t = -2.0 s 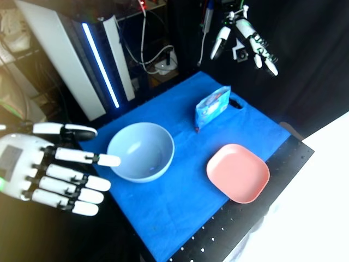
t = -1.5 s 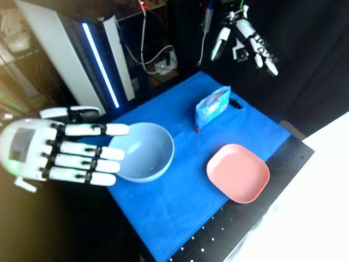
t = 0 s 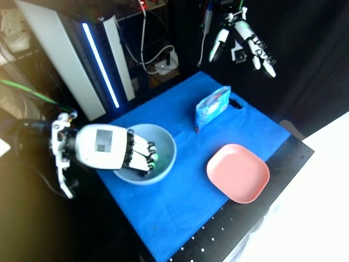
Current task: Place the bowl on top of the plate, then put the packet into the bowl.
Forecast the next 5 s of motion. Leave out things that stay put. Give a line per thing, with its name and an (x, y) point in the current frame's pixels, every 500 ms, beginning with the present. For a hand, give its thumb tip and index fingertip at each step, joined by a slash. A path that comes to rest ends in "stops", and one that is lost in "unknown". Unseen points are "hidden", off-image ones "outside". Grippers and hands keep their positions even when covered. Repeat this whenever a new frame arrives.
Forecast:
light blue bowl: (143, 154) (144, 158) (138, 163) (142, 164) (161, 162) (186, 160) (211, 159) (234, 165) (239, 175) (245, 171) (250, 170)
left robot hand: (129, 143)/(154, 145) (127, 143)/(150, 149) (128, 143)/(152, 149) (135, 139)/(160, 143) (152, 135)/(175, 137) (173, 134)/(194, 134) (195, 133)/(213, 131) (215, 142)/(234, 139) (222, 152)/(242, 149) (224, 149)/(244, 147) (225, 148)/(247, 145)

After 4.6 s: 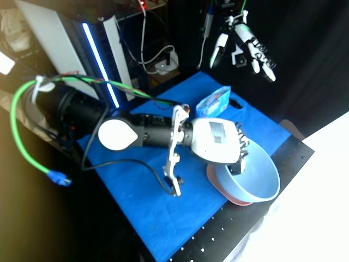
blue plastic packet: (212, 108) (212, 108) (212, 108) (212, 108) (212, 108) (212, 108) (212, 105) (216, 86) (231, 69) (238, 107) (246, 145)
left robot hand: (225, 148)/(244, 146) (225, 148)/(247, 145) (220, 144)/(254, 147) (206, 124)/(255, 138) (191, 107)/(241, 120) (165, 103)/(209, 112) (147, 102)/(186, 107) (146, 106)/(184, 116) (146, 110)/(183, 120) (148, 113)/(186, 123) (151, 115)/(189, 125)
right robot hand: (211, 67)/(257, 73) (211, 68)/(257, 73) (211, 67)/(256, 73) (211, 68)/(257, 73) (210, 71)/(258, 76) (202, 86)/(241, 105) (200, 95)/(224, 122) (218, 72)/(223, 96) (230, 54)/(240, 78) (237, 90)/(253, 115) (244, 126)/(266, 151)

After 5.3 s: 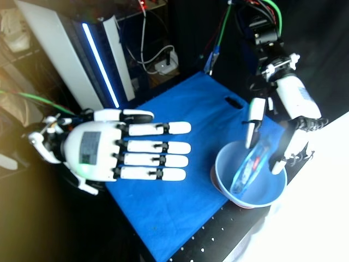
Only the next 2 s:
left robot hand: (153, 116)/(190, 127) (151, 116)/(188, 126) (140, 114)/(174, 127) (114, 113)/(134, 134) (97, 116)/(105, 140)
right robot hand: (248, 147)/(274, 173) (234, 121)/(290, 141) (218, 93)/(284, 104) (205, 73)/(256, 75) (201, 63)/(254, 60)

